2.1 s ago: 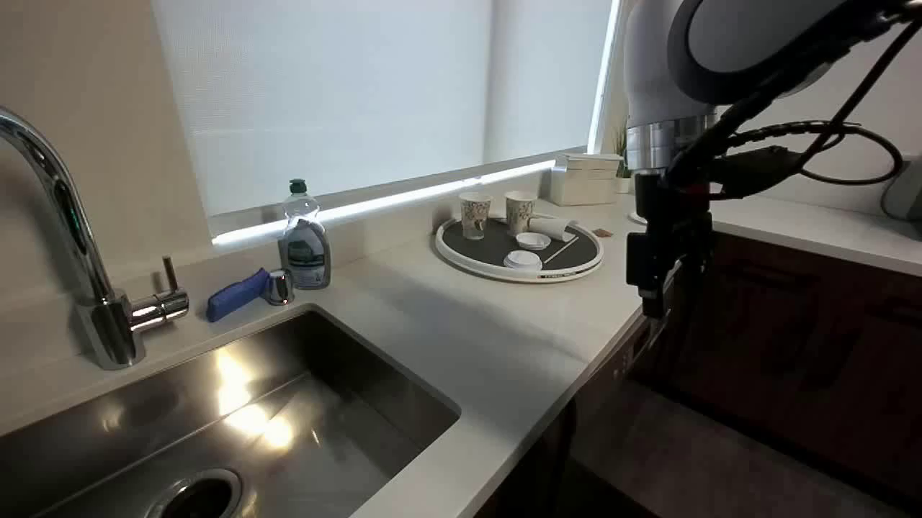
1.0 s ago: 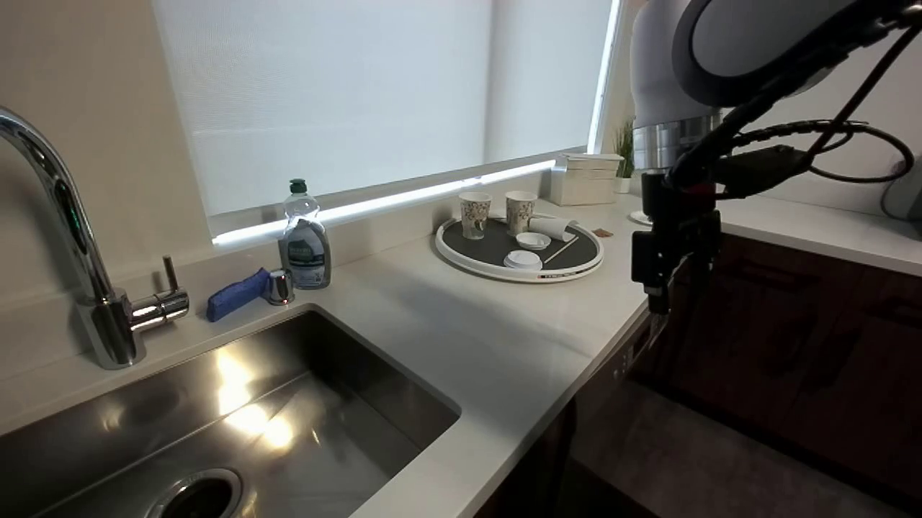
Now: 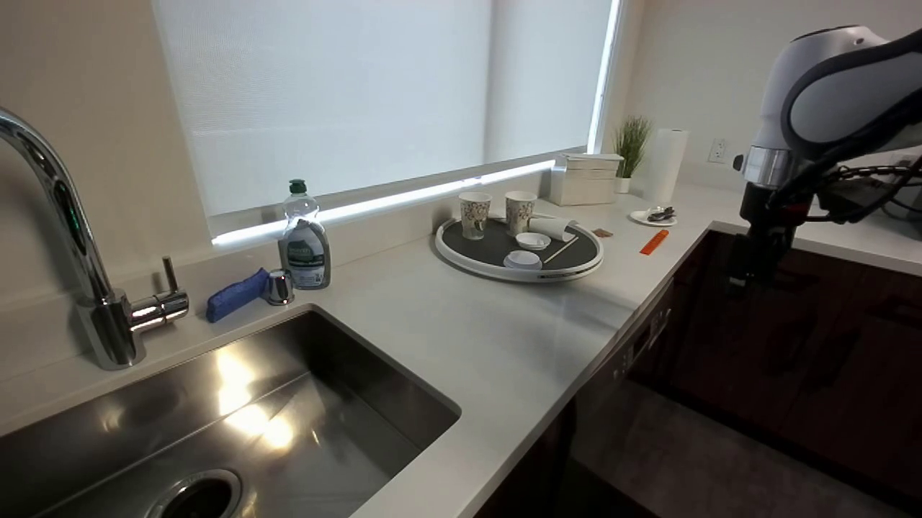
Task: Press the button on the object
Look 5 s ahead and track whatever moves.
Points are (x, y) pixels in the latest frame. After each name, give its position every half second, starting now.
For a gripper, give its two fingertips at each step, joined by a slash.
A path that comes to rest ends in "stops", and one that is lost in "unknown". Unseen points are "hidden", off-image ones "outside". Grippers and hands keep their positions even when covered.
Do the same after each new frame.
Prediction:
gripper: (762, 281)/(737, 298) (756, 280)/(736, 298) (782, 292)/(758, 307) (780, 312)/(762, 327) (752, 317)/(738, 331) (724, 324)/(718, 330) (711, 328)/(711, 329) (703, 322)/(702, 323) (684, 326)/(684, 326) (681, 325)/(681, 325) (674, 329)/(674, 329)

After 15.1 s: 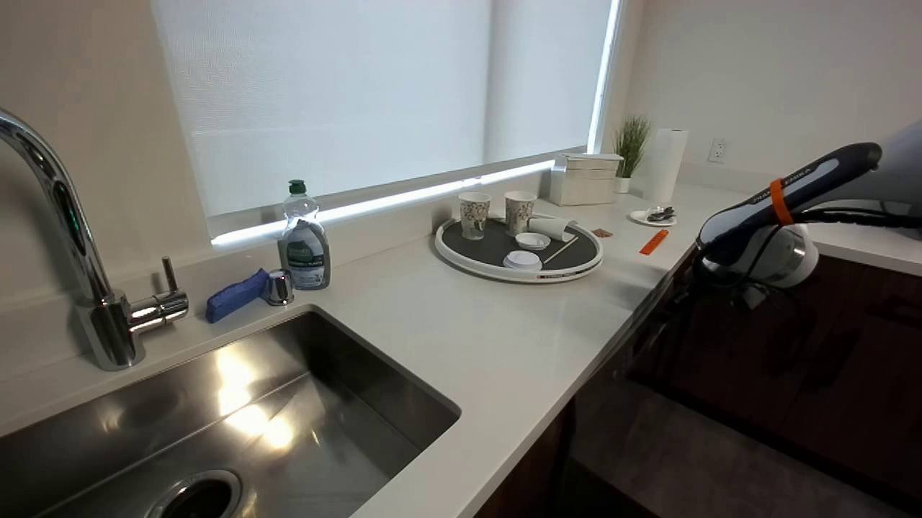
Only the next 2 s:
gripper: (662, 321)/(662, 321) (677, 328)/(677, 328) (692, 328)/(691, 329) (710, 320)/(700, 329) (726, 307)/(709, 320)

